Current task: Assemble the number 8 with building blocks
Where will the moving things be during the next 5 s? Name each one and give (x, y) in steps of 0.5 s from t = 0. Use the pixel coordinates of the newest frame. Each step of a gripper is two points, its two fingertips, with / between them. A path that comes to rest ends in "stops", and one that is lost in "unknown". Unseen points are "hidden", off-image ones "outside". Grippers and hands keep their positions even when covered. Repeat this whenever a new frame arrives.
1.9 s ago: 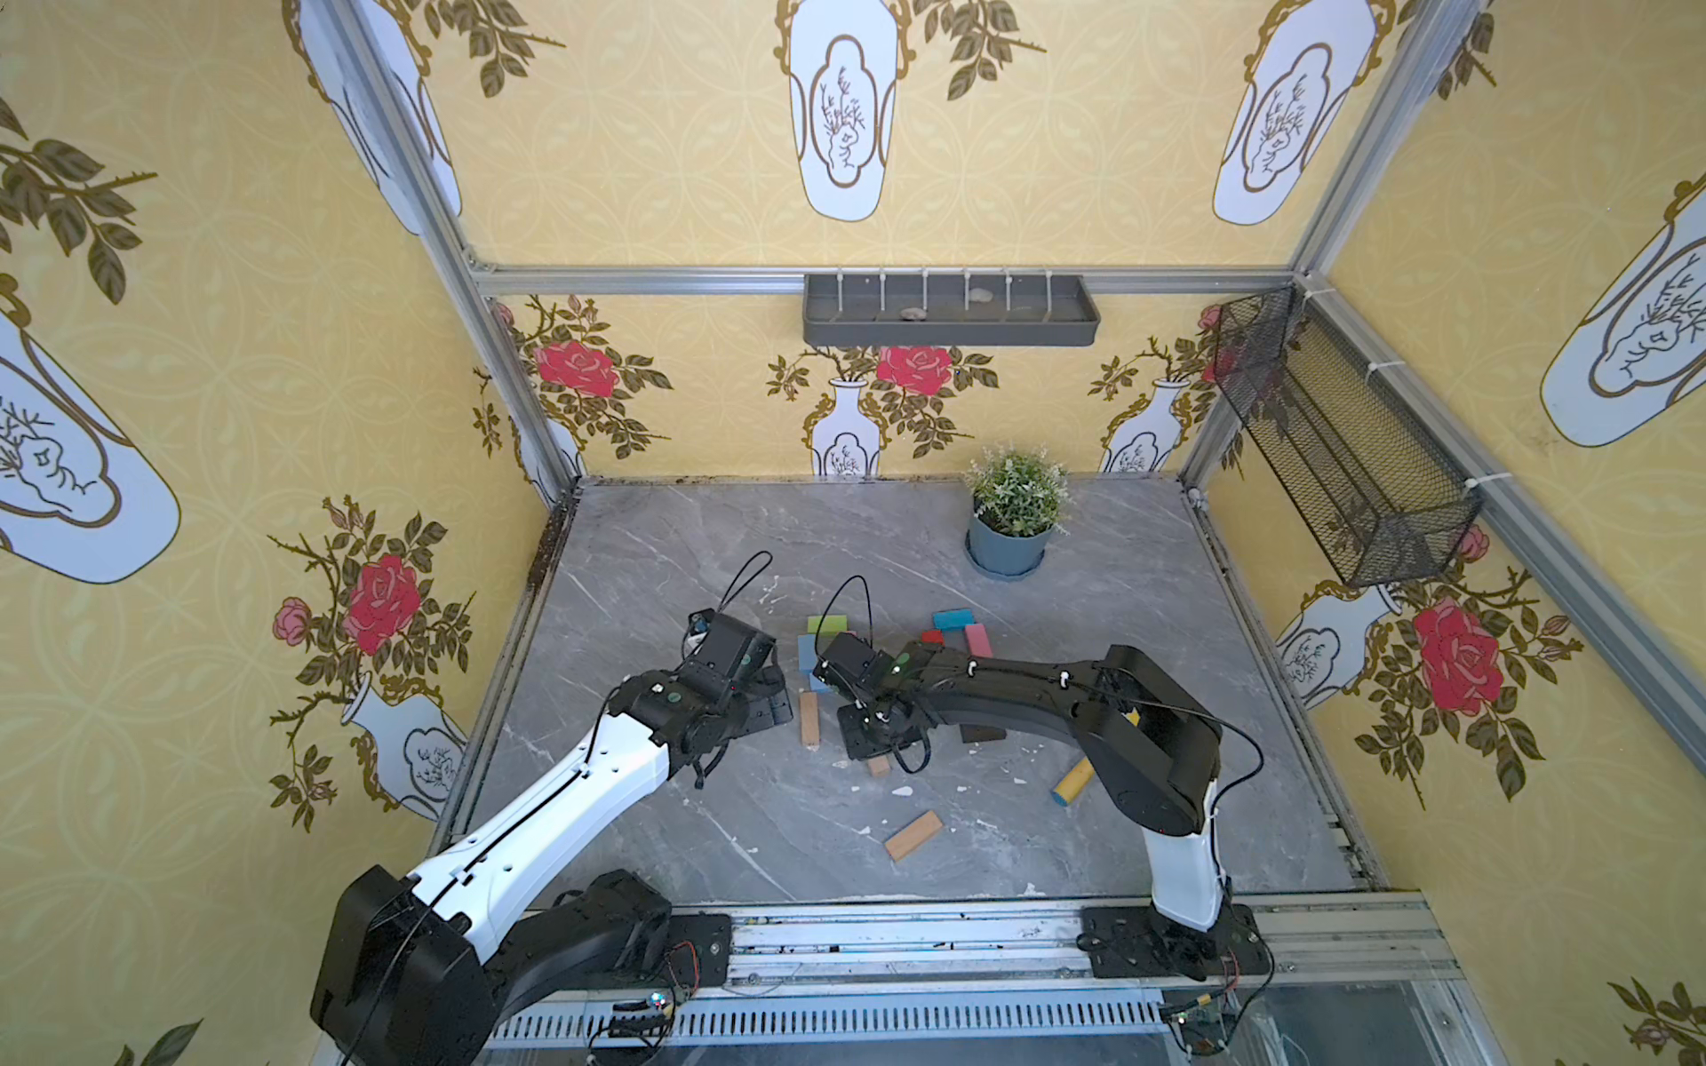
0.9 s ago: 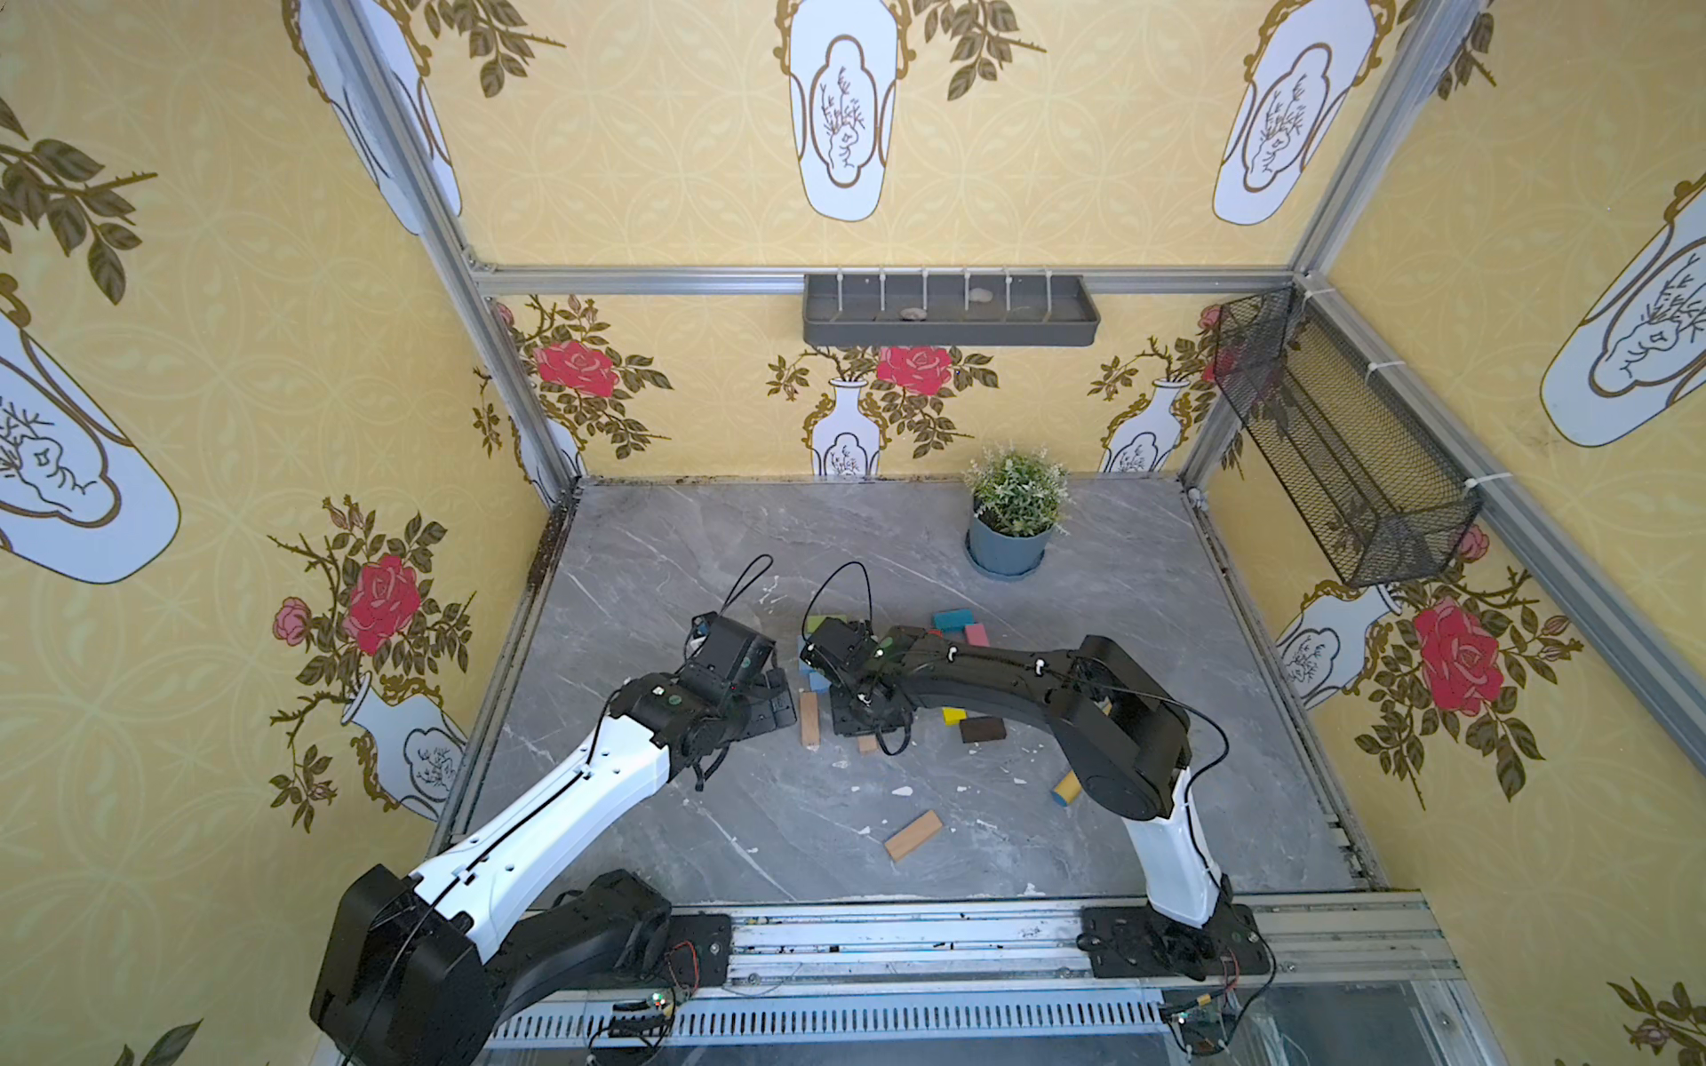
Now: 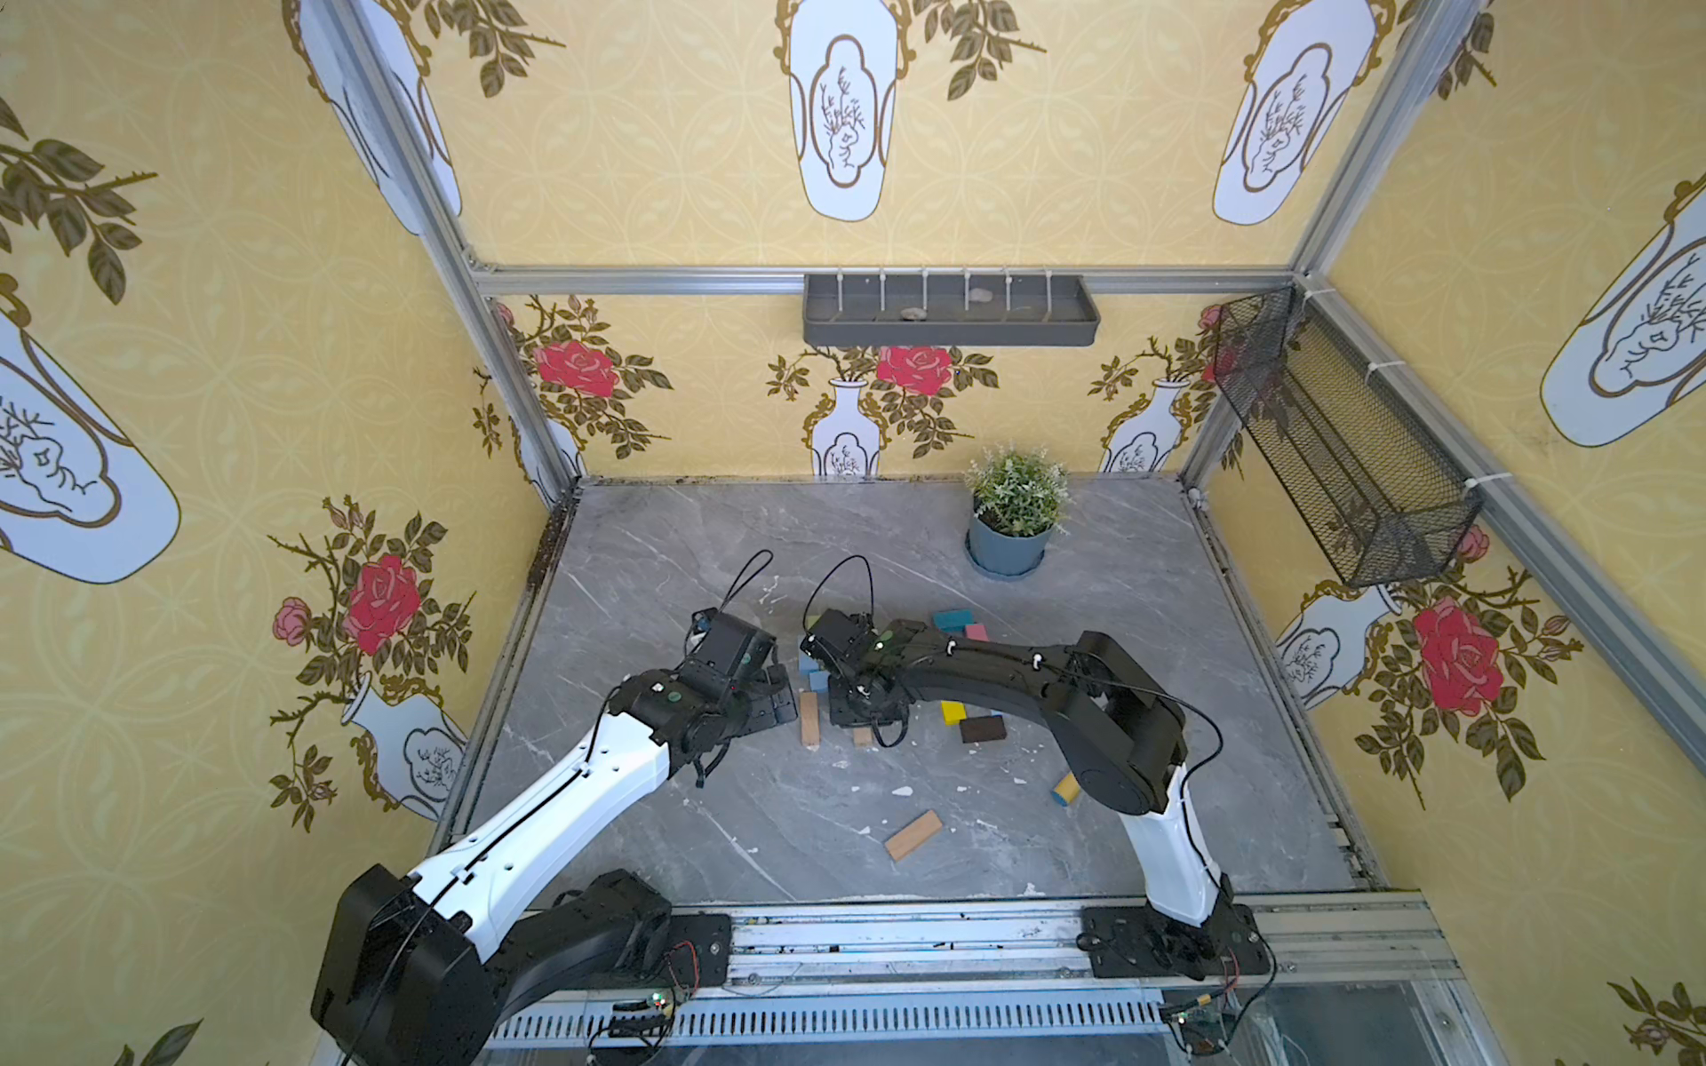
left gripper: (741, 728)/(794, 709) (741, 728)/(794, 709) (741, 728)/(794, 709) (741, 728)/(794, 709) (741, 728)/(794, 709) (739, 728)/(792, 709) (779, 755)/(839, 740) (842, 805)/(914, 778) (859, 831)/(926, 797) (874, 849)/(934, 810) (883, 855)/(938, 815)
right gripper: (848, 720)/(872, 717) (846, 718)/(870, 715) (845, 716)/(869, 714) (845, 715)/(869, 712) (841, 712)/(875, 709) (864, 722)/(871, 687) (936, 709)/(938, 664) (1021, 669)/(1037, 632) (1021, 682)/(1039, 645) (1021, 690)/(1040, 654) (1021, 694)/(1039, 659)

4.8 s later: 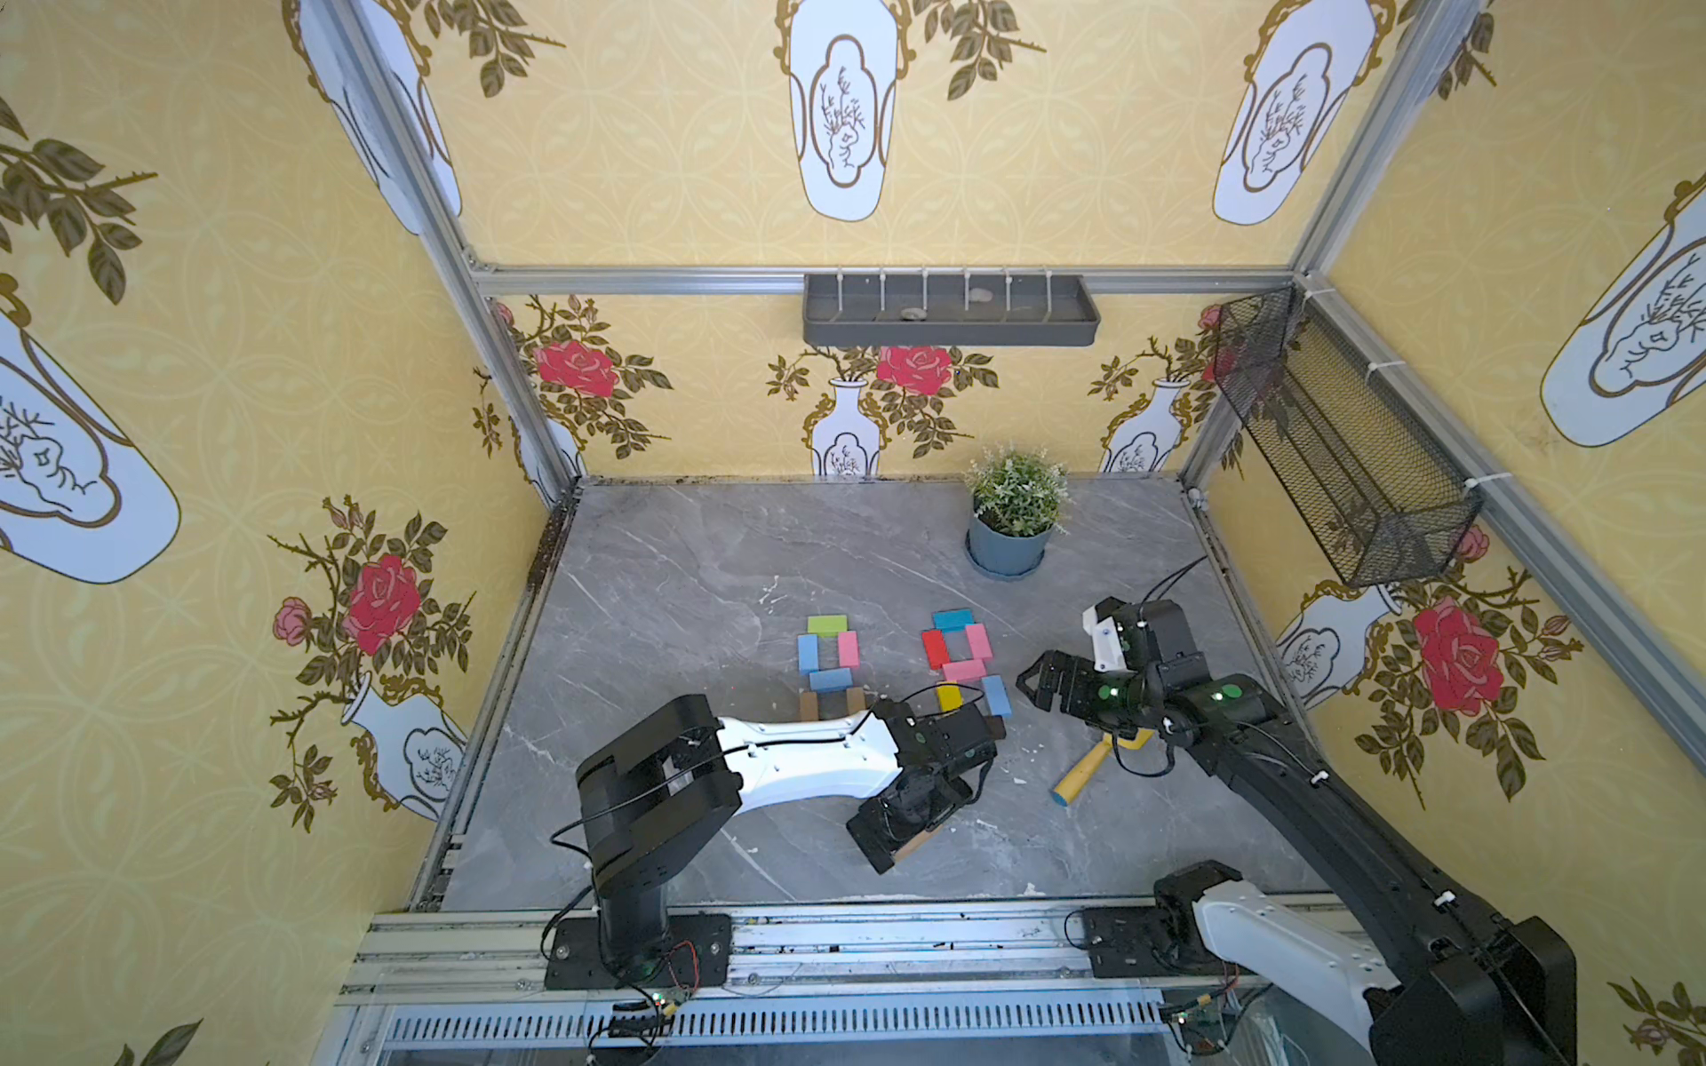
left gripper: (882, 855)/(938, 815) (885, 855)/(938, 815) (883, 837)/(936, 803) (850, 806)/(907, 782) (816, 790)/(875, 777) (812, 778)/(871, 767) (810, 772)/(869, 761) stops

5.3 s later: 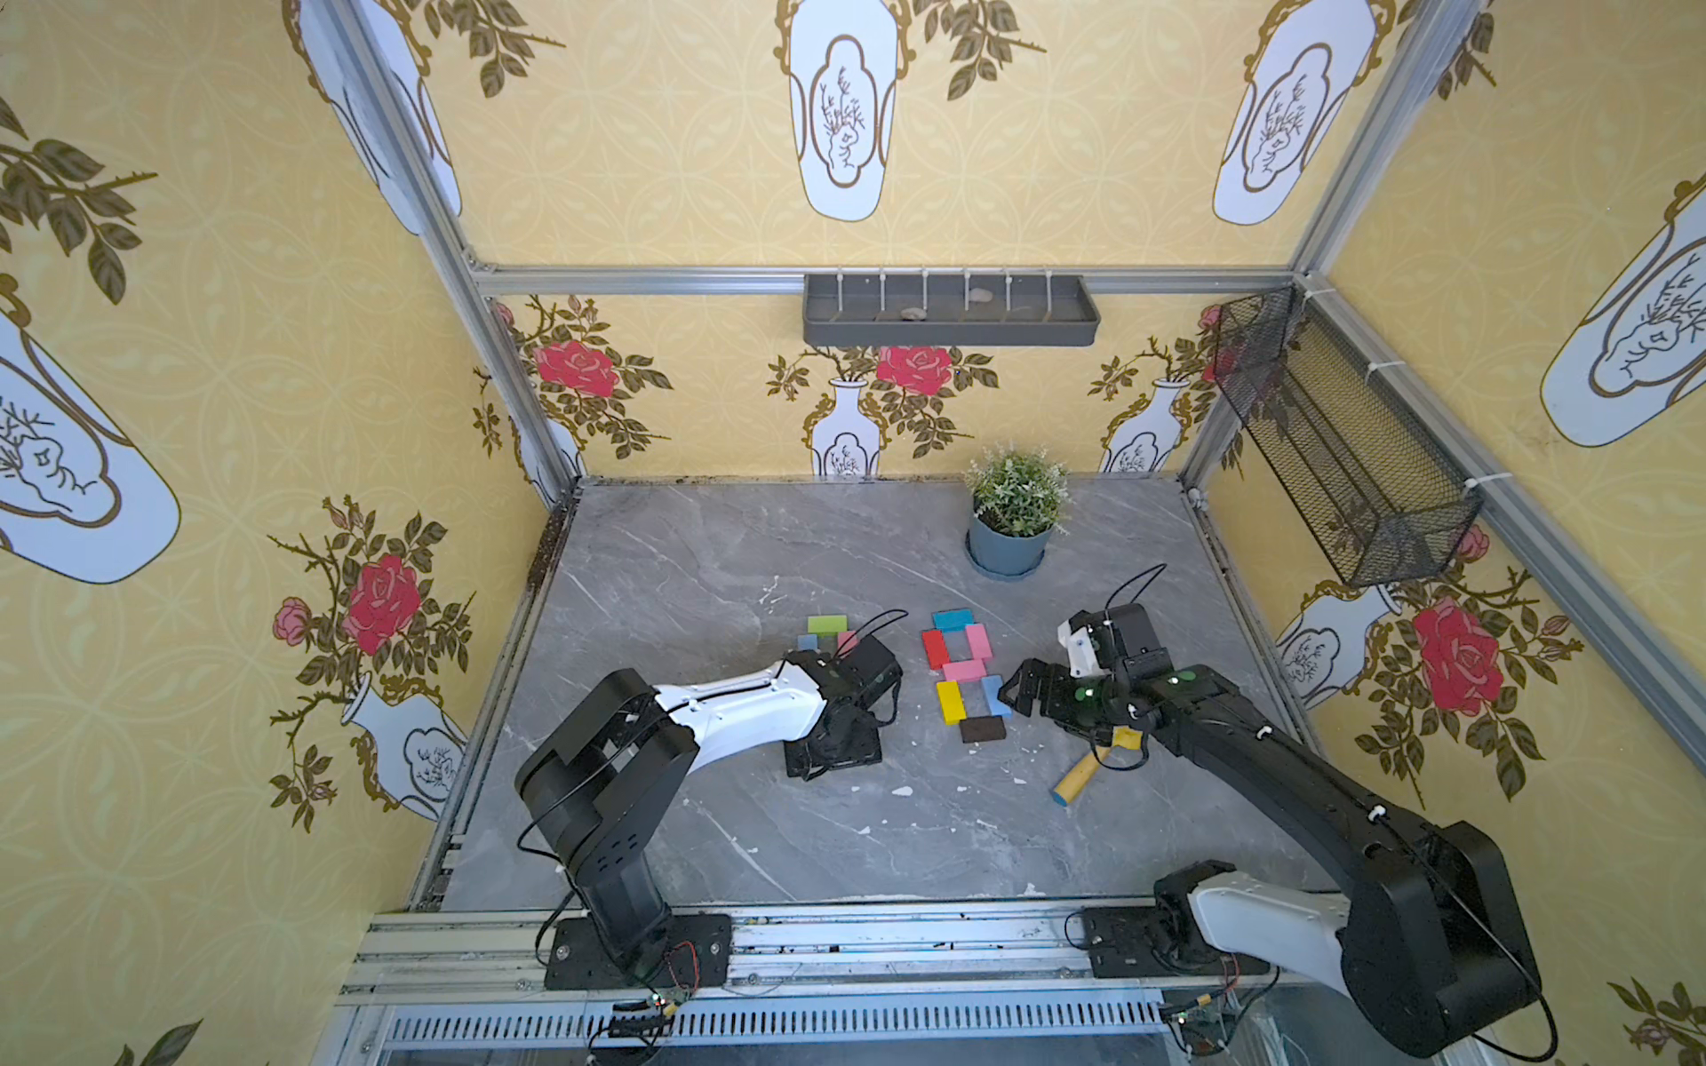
left gripper: (805, 762)/(861, 754) (804, 760)/(860, 752) (803, 757)/(859, 749) (796, 758)/(865, 746) (788, 761)/(873, 746) (754, 729)/(843, 711) (710, 684)/(801, 664) (607, 657)/(700, 626) (568, 657)/(655, 629) (562, 670)/(644, 642) (575, 659)/(658, 641)
right gripper: (1002, 701)/(1024, 664) (1001, 701)/(1024, 664) (1000, 701)/(1024, 664) (1000, 701)/(1023, 664) (1000, 701)/(1021, 664) (1014, 692)/(1031, 654) (1034, 679)/(1045, 640) (1064, 669)/(1074, 629) (1098, 681)/(1106, 641) stops

